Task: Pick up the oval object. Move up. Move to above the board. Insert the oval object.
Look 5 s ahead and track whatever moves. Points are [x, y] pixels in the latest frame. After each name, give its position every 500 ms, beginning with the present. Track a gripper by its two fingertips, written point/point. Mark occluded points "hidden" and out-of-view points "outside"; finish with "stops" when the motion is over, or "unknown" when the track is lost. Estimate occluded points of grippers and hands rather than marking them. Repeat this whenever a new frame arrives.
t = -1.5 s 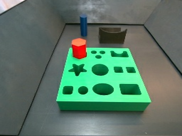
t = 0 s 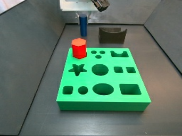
blue oval peg: [84, 25] [84, 24] [84, 22] [84, 18] [84, 10] [85, 0] hidden hidden hidden hidden [87, 0]
gripper: [89, 24]/[80, 24] [87, 24]/[80, 24] [88, 23]/[81, 23] [88, 15]/[81, 16] [89, 6]/[81, 7] outside outside outside outside outside outside

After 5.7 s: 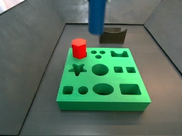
blue oval peg: [97, 10] [106, 27] [106, 43] [107, 51] [108, 56] [109, 62] [110, 66] [110, 69] [111, 72] [110, 76] hidden
gripper: [108, 1]/[90, 1] [118, 26]/[98, 24] [116, 46]/[97, 42] [119, 54]/[102, 47] [121, 57]/[107, 48] [119, 66]/[108, 56] [117, 71]/[110, 59] [111, 74]/[111, 62] [107, 77]/[112, 66] [105, 80]/[111, 70] [110, 84]/[113, 72]

